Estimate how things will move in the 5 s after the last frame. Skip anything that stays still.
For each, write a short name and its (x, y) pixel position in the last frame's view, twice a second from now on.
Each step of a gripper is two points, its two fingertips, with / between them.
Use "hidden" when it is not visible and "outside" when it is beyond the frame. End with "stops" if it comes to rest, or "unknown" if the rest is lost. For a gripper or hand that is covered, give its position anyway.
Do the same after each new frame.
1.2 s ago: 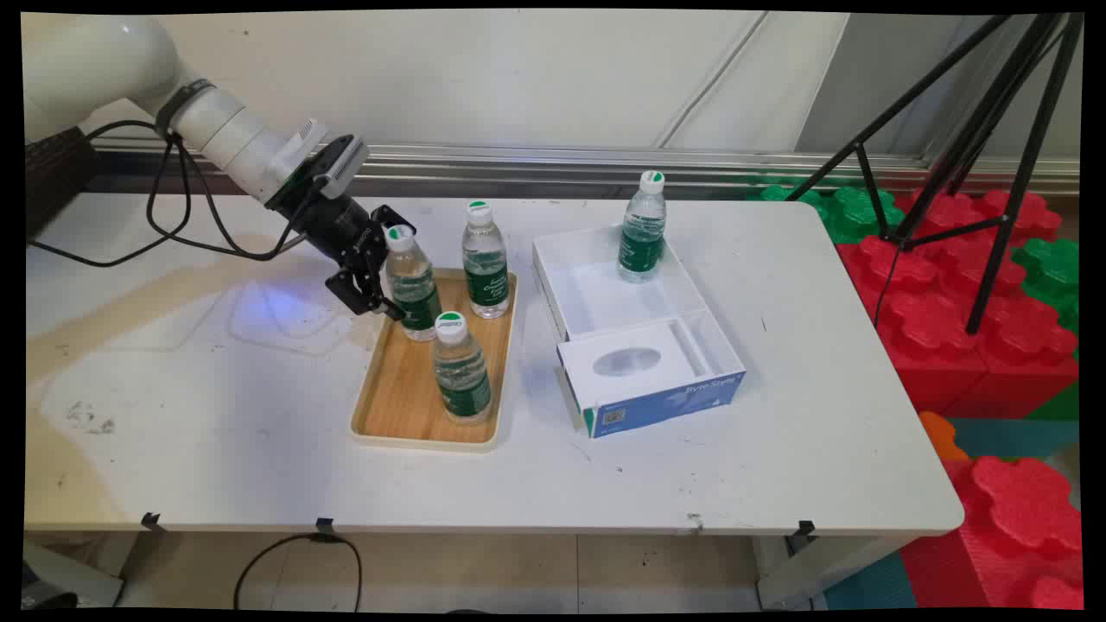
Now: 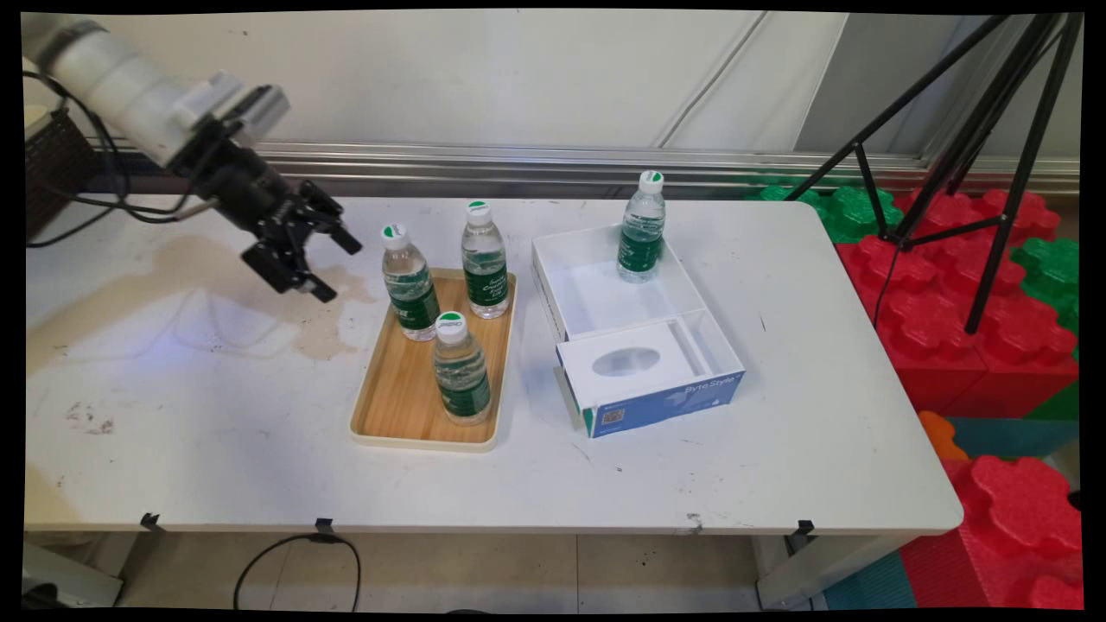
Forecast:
water bottle with green label: (643, 232) (643, 232) (643, 232) (643, 232) (643, 232) (643, 232) (643, 232) (643, 232) (643, 232) (642, 214) (628, 166)
robot gripper: (330, 295)/(356, 247) (349, 242)/(356, 198) (377, 194)/(369, 155) (471, 186)/(468, 154) (565, 177)/(566, 153) (640, 187)/(645, 166) (665, 212)/(668, 190) (667, 231)/(663, 204) (661, 239)/(653, 215) (658, 225)/(650, 203) (644, 180)/(637, 157)

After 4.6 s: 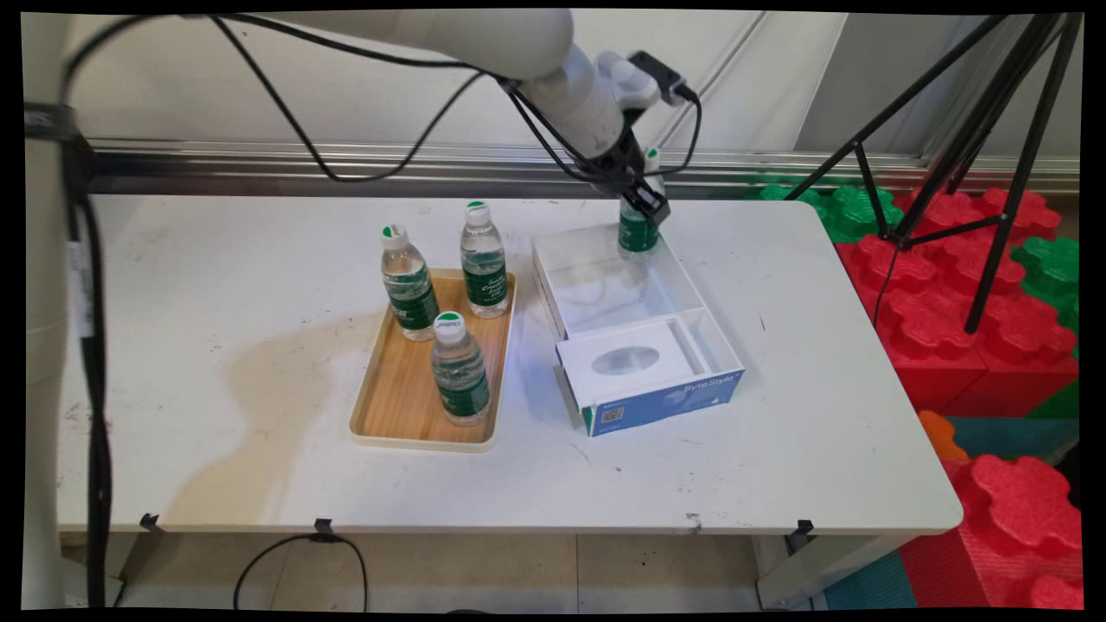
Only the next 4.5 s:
water bottle with green label: (641, 209) (625, 156) (541, 123) (416, 152) (388, 207) (360, 262) (361, 308) (371, 333) (379, 349) (384, 358)
robot gripper: (658, 221)/(650, 199) (641, 169)/(634, 147) (550, 138)/(551, 112) (419, 173)/(430, 136) (386, 229)/(403, 188) (352, 285)/(375, 239) (350, 331)/(377, 284) (358, 356)/(389, 309) (365, 370)/(396, 324) (363, 381)/(406, 331)

